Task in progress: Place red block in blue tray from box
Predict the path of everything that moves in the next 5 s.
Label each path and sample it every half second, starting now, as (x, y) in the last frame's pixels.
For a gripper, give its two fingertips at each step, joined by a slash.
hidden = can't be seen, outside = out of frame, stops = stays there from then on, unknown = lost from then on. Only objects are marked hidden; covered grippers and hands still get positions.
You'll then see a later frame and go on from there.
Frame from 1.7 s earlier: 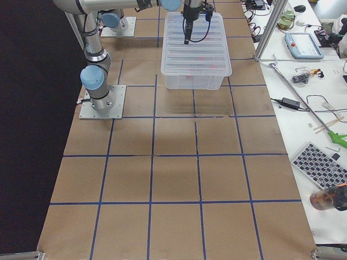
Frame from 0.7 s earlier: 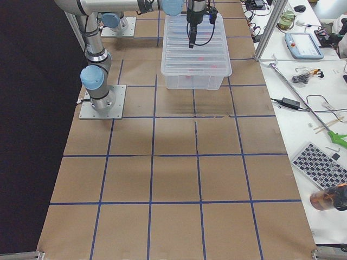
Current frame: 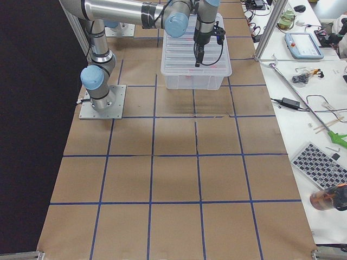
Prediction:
clear plastic box lid: (196, 44) (196, 44) (196, 44) (196, 44) (196, 45) (196, 47) (196, 49) (196, 52) (196, 56) (196, 59) (196, 62)
robot's right gripper: (197, 54)/(197, 66) (196, 67)/(196, 79) (193, 70)/(193, 81) (191, 71)/(191, 83) (190, 73)/(191, 84) (191, 75)/(192, 86) (191, 78)/(193, 90) (192, 83)/(195, 96) (192, 87)/(195, 99) (192, 92)/(195, 105) (191, 95)/(195, 108)

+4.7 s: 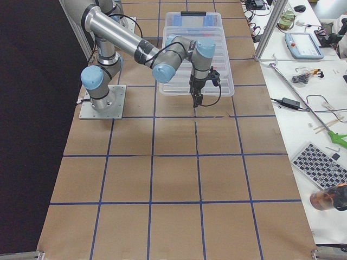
robot's left gripper: outside outside outside (192, 8)/(179, 8) (199, 20)/(187, 20) (198, 30)/(186, 30) (195, 37)/(184, 37) (195, 39)/(185, 39) (193, 39)/(188, 40) (195, 33)/(191, 34) (196, 18)/(192, 18)
robot's right gripper: (192, 94)/(195, 107) (191, 97)/(195, 110) (191, 99)/(195, 112) (196, 96)/(200, 109) (201, 77)/(203, 89) (200, 49)/(200, 60) (198, 32)/(196, 43) (195, 30)/(194, 41) stops

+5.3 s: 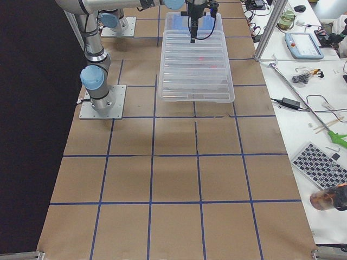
clear plastic box lid: (196, 66) (196, 66) (196, 66) (196, 66) (196, 66) (196, 66) (196, 66) (196, 65) (196, 63) (197, 61) (197, 57)
robot's left gripper: (196, 9)/(191, 10) outside/(191, 0) (194, 3)/(190, 3) (192, 15)/(187, 15) (190, 19)/(186, 19) (190, 20)/(186, 20) (190, 20)/(186, 20) (194, 18)/(185, 17) (194, 9)/(184, 8) outside outside
robot's right gripper: (193, 32)/(192, 42) (194, 35)/(194, 46) (198, 45)/(197, 57) (199, 64)/(199, 77) (196, 88)/(196, 102) (192, 104)/(192, 118) (188, 105)/(188, 119) (186, 103)/(186, 118) (187, 101)/(186, 116) (189, 96)/(188, 110) (190, 92)/(189, 106)

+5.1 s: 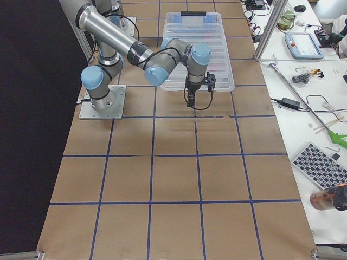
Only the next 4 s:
clear plastic box lid: (197, 57) (196, 54) (196, 50) (196, 48) (196, 46) stops
robot's right gripper: (189, 92)/(189, 106) (189, 87)/(189, 100) (190, 82)/(189, 95) (189, 79)/(188, 93) (189, 76)/(188, 88) (192, 72)/(191, 85) (196, 61)/(196, 73) (196, 38)/(195, 49) (193, 31)/(192, 41)

